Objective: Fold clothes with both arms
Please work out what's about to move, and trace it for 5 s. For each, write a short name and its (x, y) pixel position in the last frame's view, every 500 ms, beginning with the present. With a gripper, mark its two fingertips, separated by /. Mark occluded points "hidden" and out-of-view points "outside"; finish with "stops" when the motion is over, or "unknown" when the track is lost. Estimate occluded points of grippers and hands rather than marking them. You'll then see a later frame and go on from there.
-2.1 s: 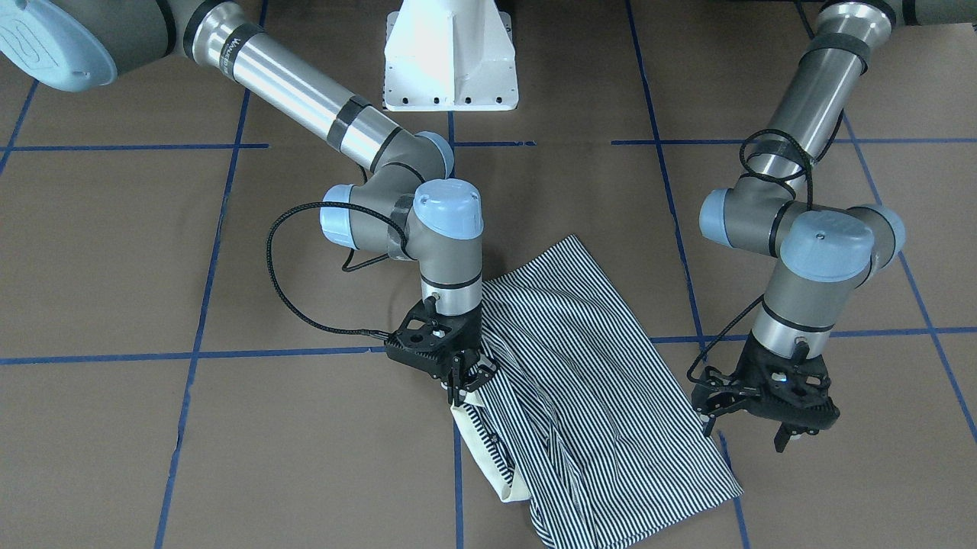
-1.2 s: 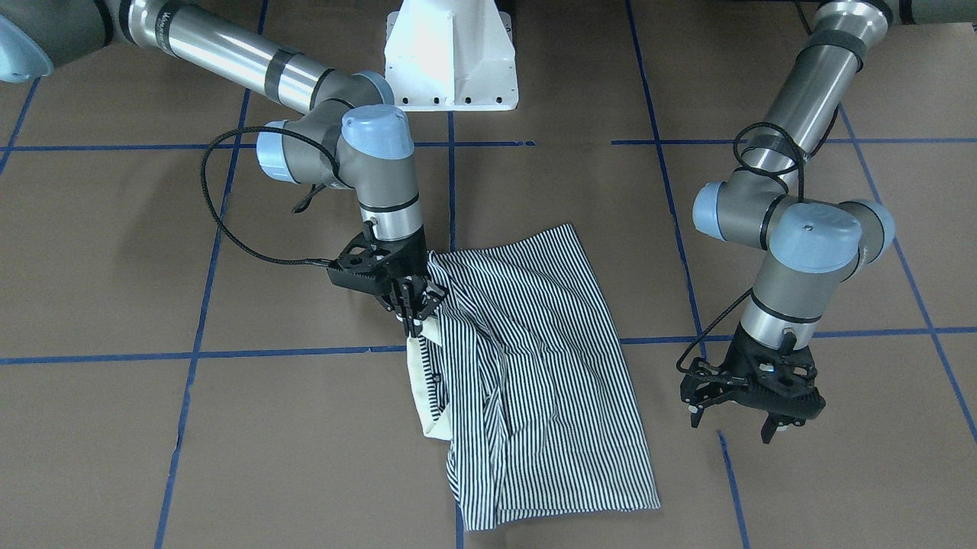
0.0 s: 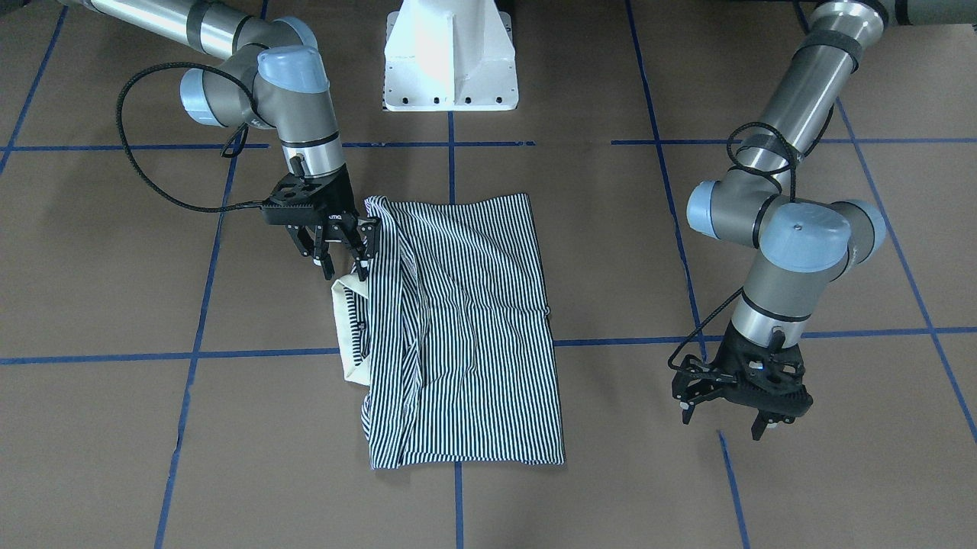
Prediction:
robot's left gripper: (748, 440)/(683, 424) (741, 437)/(678, 421) (737, 436)/(674, 420) (731, 433)/(668, 418) (727, 431)/(665, 416) (719, 428)/(658, 412) (713, 425)/(653, 410) stops
robot's right gripper: (363, 280)/(335, 279) (400, 236)/(346, 243) (413, 205)/(368, 215) (397, 211)/(377, 216) (386, 216)/(383, 216) (348, 213)/(348, 213) (314, 211)/(313, 211) (350, 202)/(318, 207) (377, 196)/(323, 213) (364, 217)/(325, 228) (355, 227)/(323, 235)

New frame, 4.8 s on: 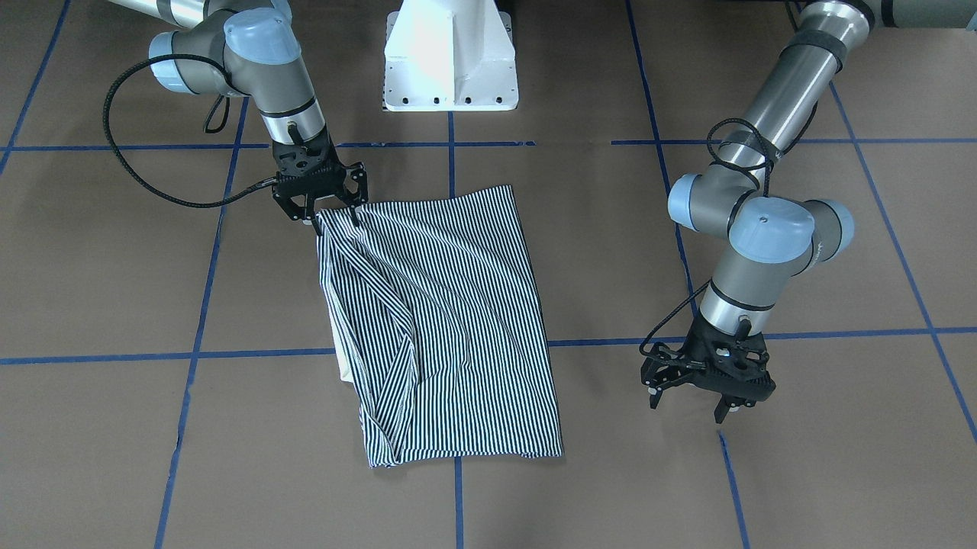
robot's right gripper: (357, 224)/(324, 233) (350, 230)/(321, 236) (345, 230)/(319, 235) (346, 227)/(324, 232) (339, 229)/(332, 230) stops

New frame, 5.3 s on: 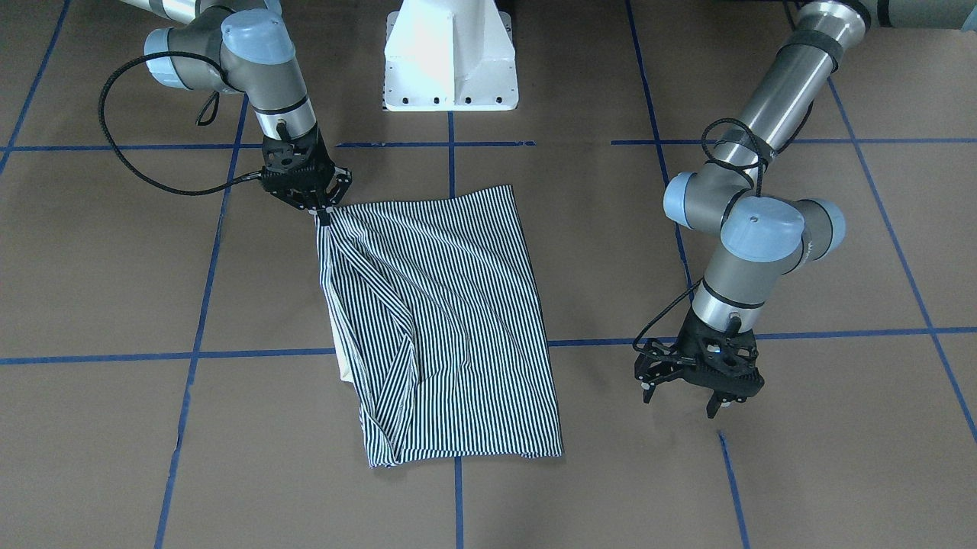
robot's left gripper: (703, 418)/(644, 403) (702, 418)/(644, 403) (702, 418)/(643, 403) (700, 418)/(641, 402) (696, 416)/(637, 401) (692, 415)/(634, 399) (691, 414)/(633, 398) (678, 406)/(622, 388) (684, 400)/(630, 378) stops
robot's right gripper: (328, 224)/(328, 224) (316, 216)/(316, 216) (322, 190)/(322, 190) (328, 182)/(320, 182) (357, 185)/(318, 189) (382, 244)/(326, 251) (396, 310)/(336, 313) (392, 346)/(336, 345) (388, 359)/(348, 358) (386, 367)/(357, 367) (376, 367)/(374, 367)

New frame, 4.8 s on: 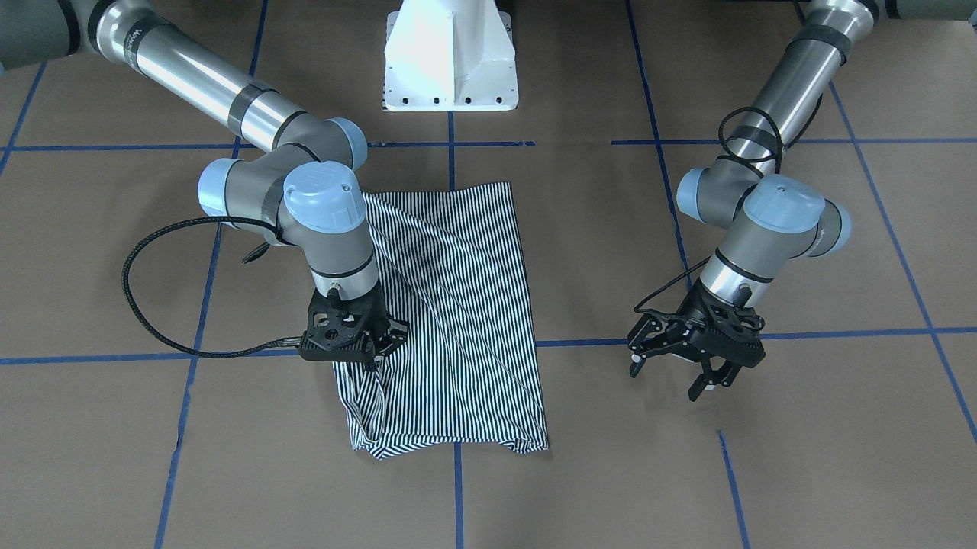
robot's left gripper: (684, 401)/(630, 378) (684, 401)/(629, 378) (683, 401)/(629, 378) (682, 400)/(628, 377) (678, 397)/(623, 374) (661, 367)/(608, 346) (589, 253)/(538, 238) (529, 196)/(492, 193) (514, 192)/(492, 192) stops
robot's right gripper: (378, 367)/(370, 367) (375, 367)/(375, 367) (353, 365)/(353, 365) (326, 364)/(325, 364) (343, 367)/(306, 368) (337, 313)/(277, 320) (314, 255)/(260, 266) (303, 247)/(254, 258) stops

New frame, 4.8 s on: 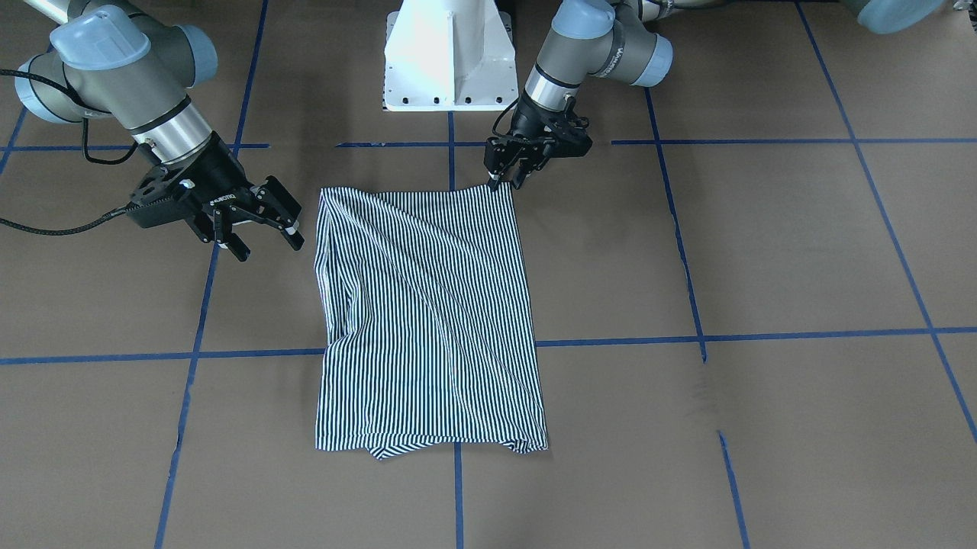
robot's left gripper: (512, 190)/(490, 191) (508, 191)/(491, 192) (509, 191)/(493, 192) (508, 191)/(493, 192) (507, 191)/(492, 192) (505, 191)/(493, 192) (499, 191)/(498, 191) (497, 190)/(496, 190) stops
robot's right gripper: (299, 248)/(250, 258) (296, 248)/(247, 258) (296, 248)/(247, 258) (296, 249)/(246, 259) (296, 250)/(246, 259) (296, 250)/(247, 260) (300, 248)/(251, 257) (327, 224)/(284, 220) (378, 193)/(342, 181) (381, 199)/(351, 183) (379, 203)/(350, 186)

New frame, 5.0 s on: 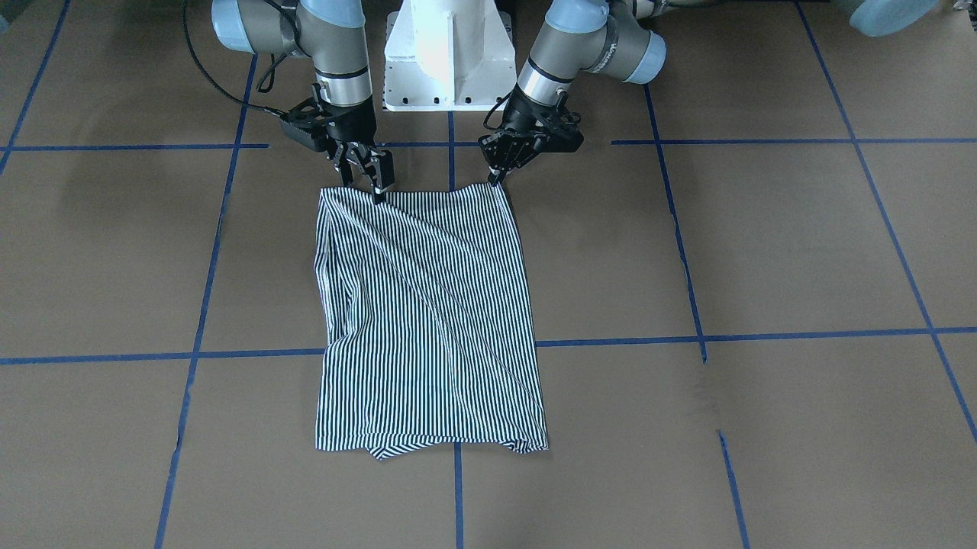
striped shirt: (427, 322) (427, 322) (427, 322) (427, 322) (427, 322) (427, 322) (427, 321) (428, 315) (437, 251) (445, 220) (451, 233)
robot's left gripper: (491, 186)/(491, 186) (492, 187)/(491, 187) (493, 188)/(492, 188) (493, 188)/(492, 188) (493, 188)/(492, 188) (493, 188)/(492, 188) (493, 188)/(492, 188) (486, 177)/(485, 177) (487, 118)/(485, 118) (511, 64)/(510, 64) (524, 143)/(522, 143)
robot's right gripper: (379, 202)/(350, 186) (376, 206)/(347, 189) (375, 208)/(346, 191) (378, 209)/(349, 192) (380, 210)/(353, 195) (372, 208)/(366, 204) (372, 208)/(371, 207) (381, 205)/(381, 204) (374, 148)/(374, 147) (360, 97)/(359, 97) (374, 139)/(374, 139)

